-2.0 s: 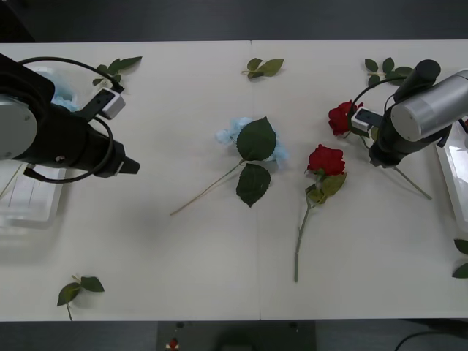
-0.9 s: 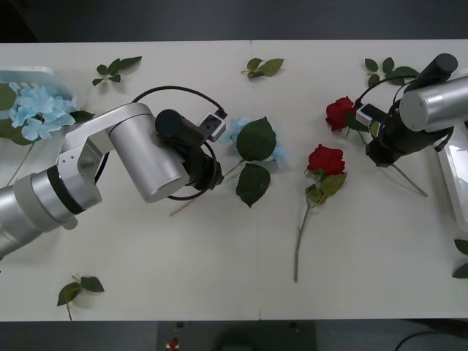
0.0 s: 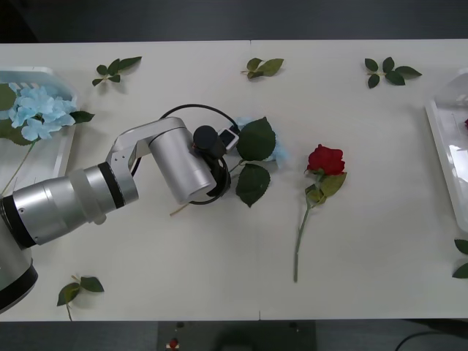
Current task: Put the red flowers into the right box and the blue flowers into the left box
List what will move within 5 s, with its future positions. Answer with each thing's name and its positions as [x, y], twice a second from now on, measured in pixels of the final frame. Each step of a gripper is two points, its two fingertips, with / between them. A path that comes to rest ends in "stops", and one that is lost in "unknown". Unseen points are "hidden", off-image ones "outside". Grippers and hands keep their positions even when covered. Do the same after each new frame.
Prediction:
blue hydrangea: [241, 160] [241, 160] [240, 160] [239, 159] [234, 140] [189, 91] [77, 61] [45, 79] [13, 96] [5, 108] [10, 113]
robot's left gripper: [227, 186]/[198, 164] [232, 187]/[203, 165] [230, 190]/[203, 168] [215, 181]/[212, 179] [220, 166]/[220, 166] [171, 135]/[171, 134] [64, 110]/[64, 110] outside outside outside outside
robot's right gripper: outside outside outside outside outside [423, 125]/[459, 131] [372, 143]/[407, 156] [341, 163]/[375, 182] [311, 175]/[347, 189] [301, 190]/[338, 199] [299, 196]/[335, 203]

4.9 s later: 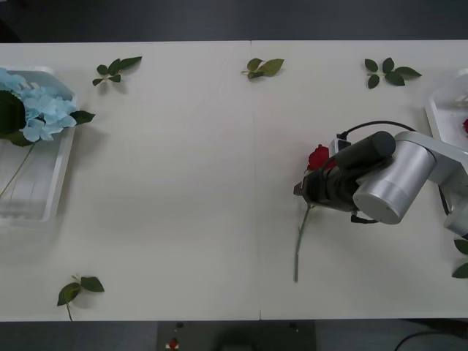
red rose: [318, 198] [318, 198] [318, 198] [320, 197] [318, 195] [339, 173] [402, 139] hidden hidden hidden hidden
robot's left gripper: outside outside outside [18, 139]/outside [71, 152]/[62, 115] [115, 154]/[111, 113] [123, 136]/[120, 97] stops
robot's right gripper: [297, 191]/[333, 200] [296, 198]/[331, 206] [304, 201]/[321, 205] [310, 202]/[313, 203] [311, 202]/[312, 202] [331, 177]/[331, 177] [389, 153]/[389, 153] outside outside outside outside

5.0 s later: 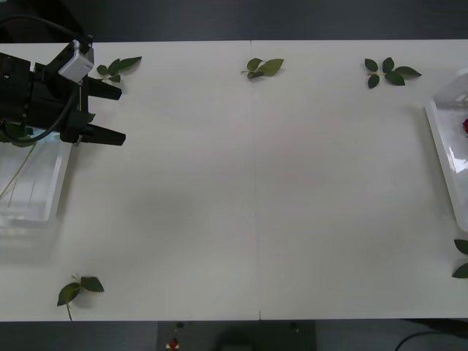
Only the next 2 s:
robot's right gripper: outside outside [394, 105]/[420, 102] [354, 118]/[363, 97] [315, 143]/[315, 111]

